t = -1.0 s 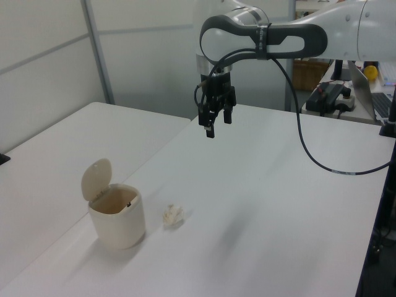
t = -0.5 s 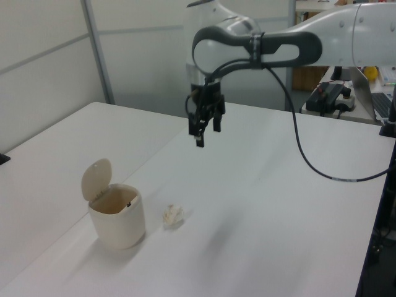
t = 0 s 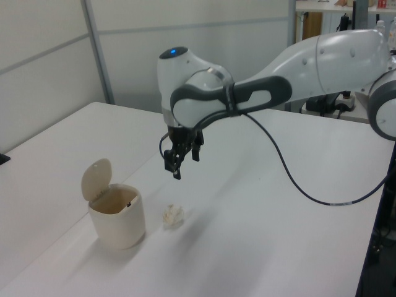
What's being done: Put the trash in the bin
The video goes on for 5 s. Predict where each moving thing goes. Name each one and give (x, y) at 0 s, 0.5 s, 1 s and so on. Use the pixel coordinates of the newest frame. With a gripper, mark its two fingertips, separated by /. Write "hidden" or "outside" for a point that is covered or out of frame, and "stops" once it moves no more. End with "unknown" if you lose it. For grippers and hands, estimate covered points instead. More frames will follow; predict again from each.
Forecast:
crumpled white paper ball: (173, 215) (173, 215) (173, 215) (173, 215) (172, 208) (169, 183) (155, 170) (129, 185) hidden hidden hidden
gripper: (196, 161)/(178, 177) (189, 183)/(172, 202) (181, 203)/(164, 222) (181, 209)/(165, 229) (176, 214)/(168, 223) (170, 179)/(165, 183) (149, 163)/(143, 166) (121, 186)/(115, 188) (131, 181)/(111, 189) (164, 178)/(140, 194) (204, 151)/(185, 169)

